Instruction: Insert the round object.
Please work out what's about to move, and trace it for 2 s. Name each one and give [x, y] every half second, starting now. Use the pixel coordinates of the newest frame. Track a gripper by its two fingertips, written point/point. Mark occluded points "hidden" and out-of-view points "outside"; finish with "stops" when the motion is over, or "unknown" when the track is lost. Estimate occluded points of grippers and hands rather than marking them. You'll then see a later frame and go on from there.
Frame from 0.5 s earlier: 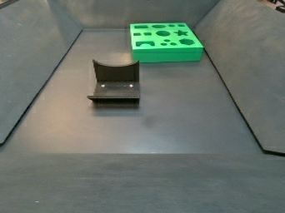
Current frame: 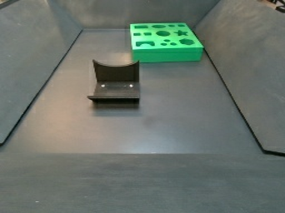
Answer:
purple cylinder: hidden [168, 0] [167, 12] [166, 19] [165, 23]
gripper: outside outside [159, 11]/[176, 11] [158, 18]/[175, 18] [157, 21]/[173, 21]

